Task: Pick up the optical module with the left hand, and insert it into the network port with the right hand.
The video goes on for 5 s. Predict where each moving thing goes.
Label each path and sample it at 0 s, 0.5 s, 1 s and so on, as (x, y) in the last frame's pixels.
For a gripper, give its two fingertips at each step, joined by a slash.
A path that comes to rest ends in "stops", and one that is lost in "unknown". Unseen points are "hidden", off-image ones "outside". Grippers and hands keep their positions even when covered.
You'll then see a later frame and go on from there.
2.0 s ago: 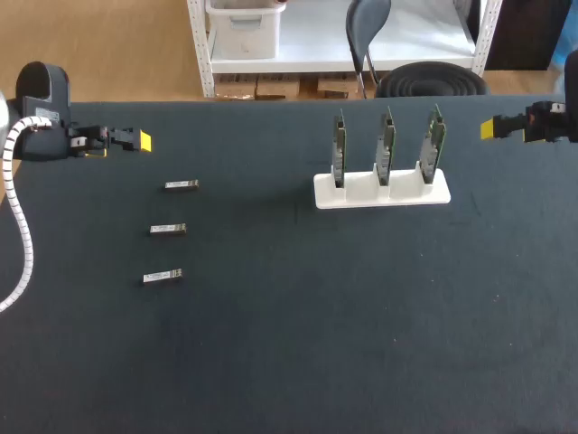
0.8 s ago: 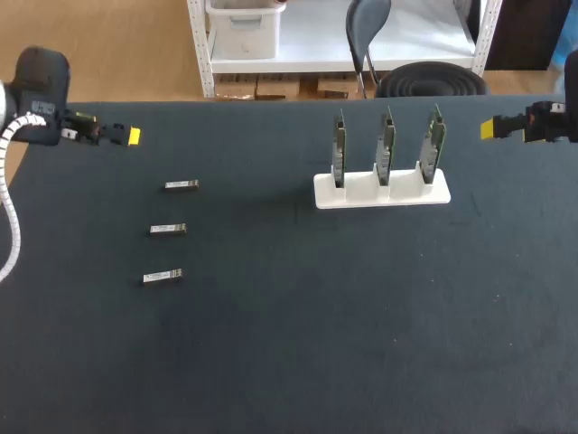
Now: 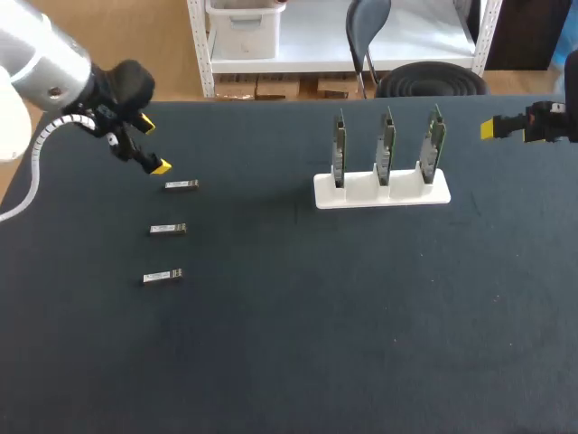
silver optical module: (182, 185) (182, 185) (182, 185) (182, 185) (182, 186) (183, 186) (182, 164) (177, 110) (198, 61) (246, 52) (281, 60)
robot's left gripper: (149, 130)/(165, 167) (163, 147)/(166, 185) (165, 163)/(167, 198) (169, 169)/(170, 203) (169, 174)/(170, 208) (167, 183)/(168, 203) (170, 189)/(171, 193) (168, 126)/(171, 129) (184, 74)/(187, 76) (232, 64)/(235, 68) (288, 71)/(290, 76)

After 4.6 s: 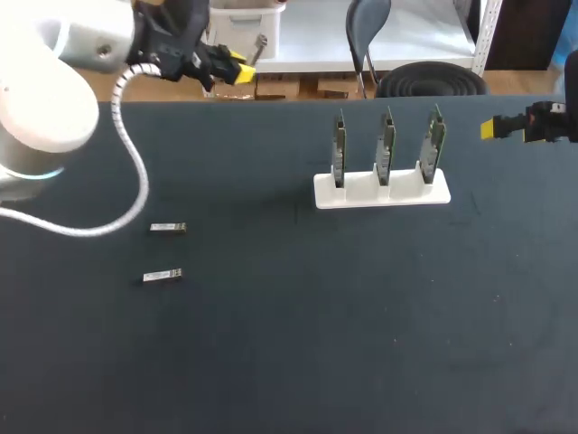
silver optical module: (256, 52) (288, 62) (319, 71) (344, 79) (346, 78) (346, 80) (345, 84) stops
robot's left gripper: (246, 67)/(249, 72) (298, 72)/(300, 78) (325, 87)/(326, 92) (343, 93)/(344, 98) (347, 91)/(348, 96) (341, 97)/(342, 102) (343, 99)/(344, 104) (344, 104)/(345, 108) stops
robot's right gripper: (485, 134)/(525, 137) (485, 134)/(525, 137) (485, 134)/(525, 137) (485, 134)/(525, 137) (485, 134)/(525, 137) (485, 134)/(525, 137) (485, 134)/(525, 137) (485, 134)/(525, 137) (485, 114)/(523, 105) (462, 93)/(489, 66) (422, 105)/(429, 66)

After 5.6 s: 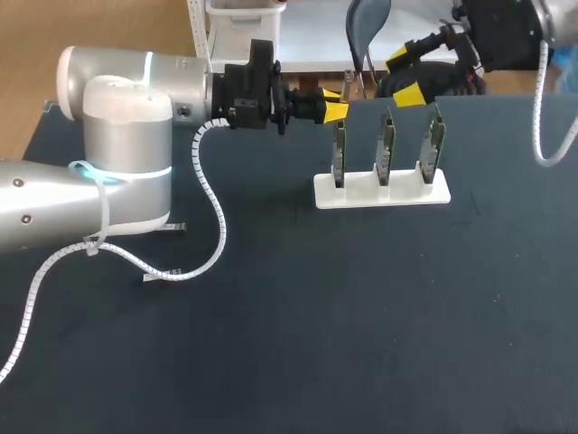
robot's left gripper: (344, 104)/(345, 109) (344, 104)/(345, 109) (344, 104)/(345, 109) (344, 104)/(345, 109) (344, 104)/(345, 109) (344, 104)/(345, 109) (344, 105)/(345, 109) (342, 97)/(347, 116) (322, 97)/(331, 130) (316, 110)/(324, 142) (313, 112)/(320, 142)
robot's right gripper: (396, 99)/(387, 69) (378, 91)/(368, 64) (361, 94)/(353, 66) (353, 98)/(343, 70) (348, 94)/(341, 67) (348, 89)/(345, 72) (350, 86)/(350, 82) (353, 85)/(352, 81) (354, 83)/(353, 79) (358, 84)/(357, 80) (360, 85)/(359, 81)

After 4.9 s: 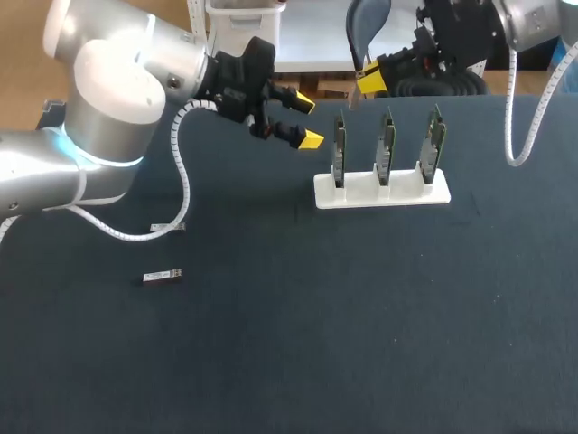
silver optical module: (357, 90) (356, 90) (356, 92) (350, 97) (342, 103) (342, 108) stops
robot's right gripper: (360, 85)/(359, 81) (359, 85)/(359, 81) (360, 86)/(359, 82) (353, 90)/(352, 85) (343, 98)/(342, 93) stops

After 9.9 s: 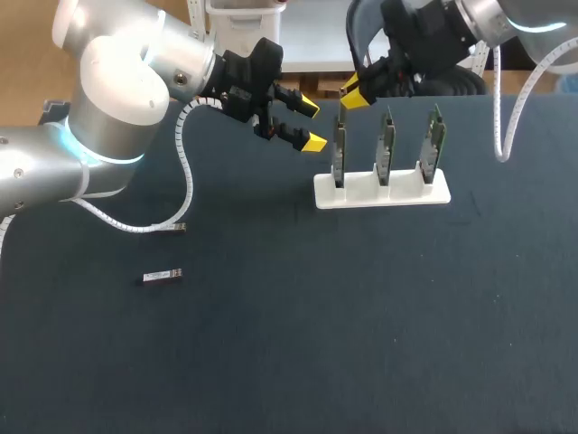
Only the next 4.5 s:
silver optical module: (343, 106) (342, 111) (341, 117) (340, 127) stops
robot's right gripper: (345, 101)/(344, 96) (343, 106)/(343, 100) (344, 110)/(344, 105) (346, 113)/(344, 87) (343, 106)/(342, 97) (338, 107)/(338, 107) (337, 112)/(337, 112) (338, 115)/(338, 115) (338, 116)/(338, 116) (338, 93)/(338, 92)

